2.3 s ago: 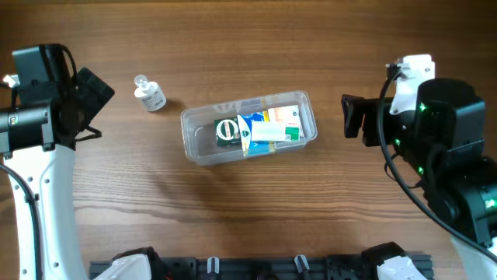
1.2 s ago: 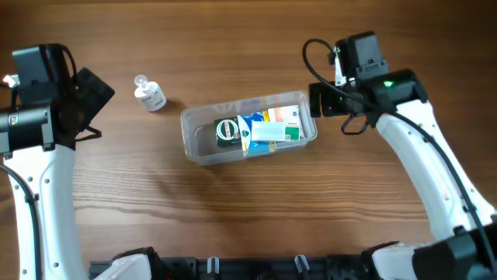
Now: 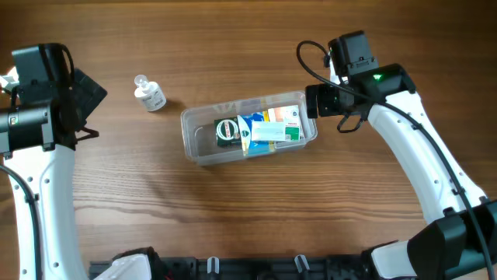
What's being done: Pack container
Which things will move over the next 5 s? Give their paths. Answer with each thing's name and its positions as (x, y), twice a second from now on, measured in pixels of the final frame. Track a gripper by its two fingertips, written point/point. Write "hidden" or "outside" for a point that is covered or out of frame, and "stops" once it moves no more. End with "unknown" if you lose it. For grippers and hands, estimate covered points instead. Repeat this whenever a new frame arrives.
left gripper: (105, 94)/(80, 72) (110, 95)/(86, 73) (135, 89)/(118, 64) (159, 98)/(154, 72) (159, 107)/(163, 84) (155, 111)/(163, 89) (149, 107)/(157, 86) (149, 105)/(154, 82) (150, 104)/(151, 82) stops

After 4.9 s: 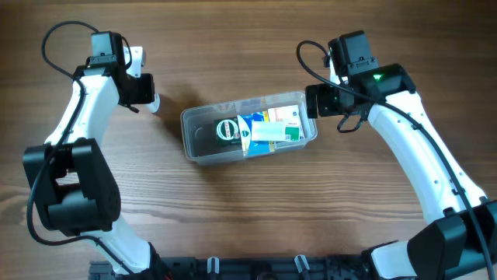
small white bottle with clear cap: (148, 98) (146, 89) (182, 103) (217, 125) (216, 130) (219, 133) (223, 136) (226, 137) (227, 137) (225, 140) (226, 145)
left gripper: (151, 107)/(151, 86) (148, 101)/(148, 78) (178, 116)/(182, 97) (208, 135)/(219, 120) (209, 139)/(220, 122) (214, 142)/(221, 124) (219, 145)/(223, 126) (222, 145)/(225, 127) (224, 145)/(226, 127) (223, 149)/(225, 130) (226, 156)/(225, 133)

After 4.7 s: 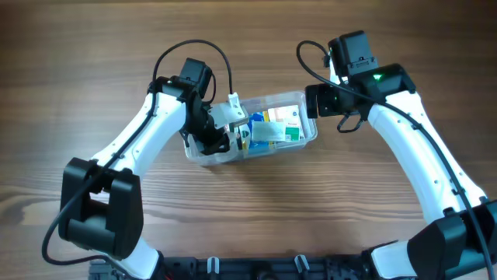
left gripper: (223, 152)/(225, 132) (228, 159)/(224, 133) (218, 155)/(218, 128) (208, 151)/(211, 123) (200, 160)/(201, 130) (215, 180)/(212, 155) (217, 179)/(213, 156) (217, 171)/(213, 148) (218, 163)/(214, 140) (215, 161)/(211, 138) (205, 155)/(199, 132)

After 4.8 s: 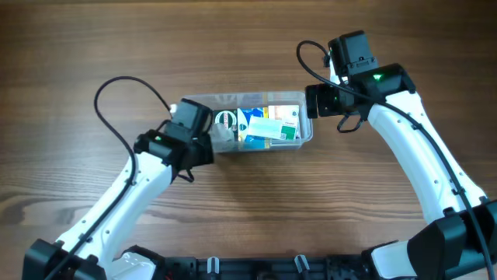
left gripper: (212, 160)/(208, 138) (193, 147)/(184, 124) (174, 134)/(160, 111) (167, 129)/(151, 106) (167, 129)/(151, 106) (167, 129)/(151, 106) (167, 129)/(151, 106) (167, 129)/(151, 106) (167, 129)/(151, 106) (167, 129)/(151, 106) (163, 132)/(144, 116)
right gripper: (309, 117)/(308, 87) (309, 117)/(308, 87) (309, 117)/(308, 87) (328, 119)/(342, 96) (358, 122)/(399, 110) (380, 126)/(439, 123) (366, 135)/(413, 130) (355, 140)/(398, 134) (347, 143)/(391, 137) (340, 145)/(386, 138) (340, 145)/(386, 138)

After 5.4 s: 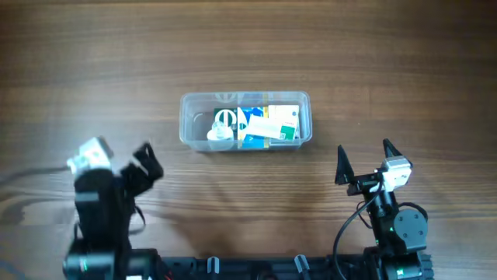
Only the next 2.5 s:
left gripper: (148, 143)/(119, 157) (157, 142)/(121, 152) (168, 144)/(132, 150) stops

